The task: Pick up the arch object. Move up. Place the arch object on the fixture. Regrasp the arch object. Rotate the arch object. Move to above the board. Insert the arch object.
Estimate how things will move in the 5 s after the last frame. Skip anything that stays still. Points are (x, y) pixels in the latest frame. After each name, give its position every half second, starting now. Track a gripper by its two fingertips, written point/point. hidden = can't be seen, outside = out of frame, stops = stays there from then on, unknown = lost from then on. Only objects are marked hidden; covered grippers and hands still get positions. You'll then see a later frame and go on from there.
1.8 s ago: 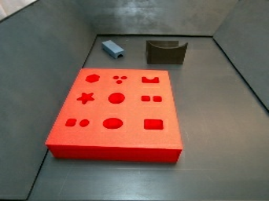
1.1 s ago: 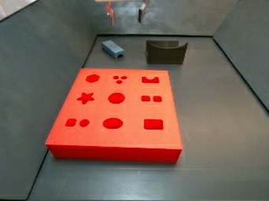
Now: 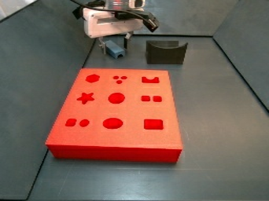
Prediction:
blue arch block: (114, 49) (112, 49) (110, 50) (109, 44) (109, 38) (108, 26) (106, 10) (110, 6) (121, 12) (136, 18) (151, 12)
gripper: (126, 49)/(106, 53) (118, 53)/(109, 55) (117, 52)/(108, 54) (115, 52)/(107, 54) (116, 41)/(107, 44) (116, 29)/(106, 31) (114, 13)/(104, 15) (114, 2)/(103, 3) (128, 18)/(116, 19) (143, 25)/(131, 25) (158, 22)/(145, 22)

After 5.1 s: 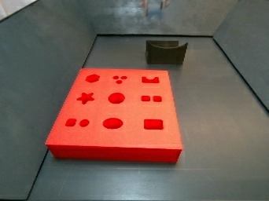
blue arch block: (154, 10) (168, 1) (168, 3) (169, 10) (168, 26) (167, 44) (167, 48) stops
gripper: (162, 16)/(149, 17) (175, 6)/(162, 7) (178, 5)/(165, 6) (178, 8)/(165, 9) (175, 30)/(163, 30) (174, 47)/(162, 47) (180, 48)/(155, 48) (184, 31)/(158, 31) (189, 13)/(160, 11) (193, 2)/outside (193, 2)/outside

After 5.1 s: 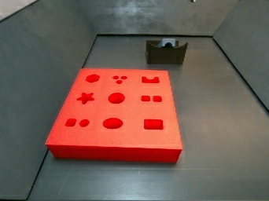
blue arch block: (166, 48) (166, 48) (166, 48) (166, 48) (166, 48) (166, 48) (166, 48) (166, 48) (165, 45) (154, 28) (144, 10)
gripper: (192, 2)/outside (191, 1)/outside outside outside outside (180, 22)/(154, 21) (177, 38)/(153, 38) (178, 44)/(154, 45) (170, 44)/(160, 44) (161, 28)/(150, 28) (148, 7)/(135, 7)

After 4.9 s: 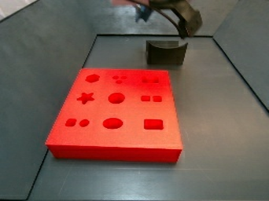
blue arch block: (145, 10) (138, 7) (131, 3) (124, 0) (120, 0) (117, 0) stops
gripper: (150, 11)/(138, 11) outside outside outside outside outside outside outside outside outside outside

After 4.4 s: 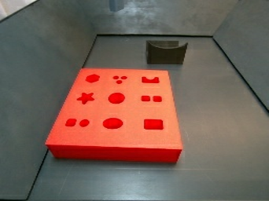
blue arch block: (116, 0) (116, 0) (117, 0) (117, 2) (117, 13) (118, 26) (119, 38) (119, 45) stops
gripper: outside outside outside outside (111, 2)/(124, 2) (112, 23)/(125, 23) (114, 40)/(125, 40) (114, 43)/(126, 43) (107, 35)/(133, 35) (105, 21)/(132, 20) (105, 23)/(131, 19)

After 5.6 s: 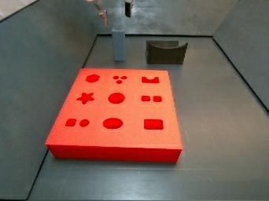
blue arch block: (119, 45) (119, 45) (119, 45) (119, 45) (119, 45) (119, 45) (119, 45) (119, 45) (119, 45) (119, 44) (119, 22)
gripper: (108, 25)/(128, 18) (112, 26)/(124, 17) (117, 27)/(120, 17) (122, 26)/(115, 17) (126, 25)/(111, 17) (130, 24)/(107, 19) (132, 22)/(105, 20) (131, 24)/(104, 24) (131, 40)/(105, 39) (126, 44)/(114, 44) (127, 22)/(114, 24)

